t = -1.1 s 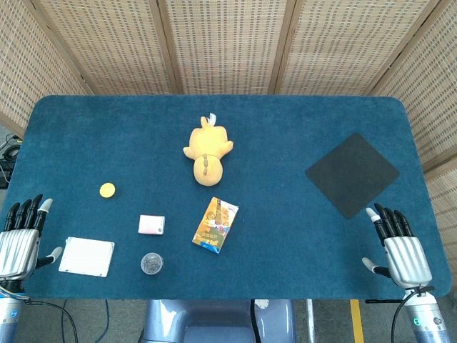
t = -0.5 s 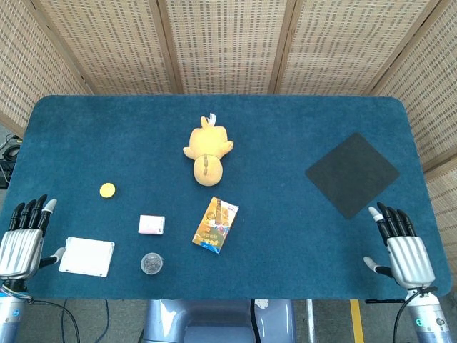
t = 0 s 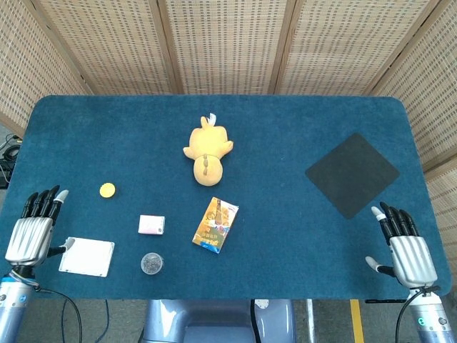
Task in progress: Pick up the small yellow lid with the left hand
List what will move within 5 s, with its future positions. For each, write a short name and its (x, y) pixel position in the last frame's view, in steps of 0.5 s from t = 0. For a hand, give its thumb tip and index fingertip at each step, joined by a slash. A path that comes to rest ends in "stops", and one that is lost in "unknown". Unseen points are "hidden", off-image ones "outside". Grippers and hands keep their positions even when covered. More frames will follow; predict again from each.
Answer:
small yellow lid: (107, 190) (107, 190) (107, 190) (107, 190) (107, 190) (107, 190) (108, 191) (113, 190) (128, 192) (146, 202) (154, 208)
left robot hand: (72, 241)/(66, 191) (89, 215)/(91, 174) (98, 202)/(99, 172) (105, 204)/(108, 180) (104, 201)/(106, 179) (108, 202)/(110, 180) (109, 202)/(111, 182) (114, 199)/(117, 181) (128, 201)/(132, 183) (144, 212)/(151, 194) (150, 215)/(157, 195)

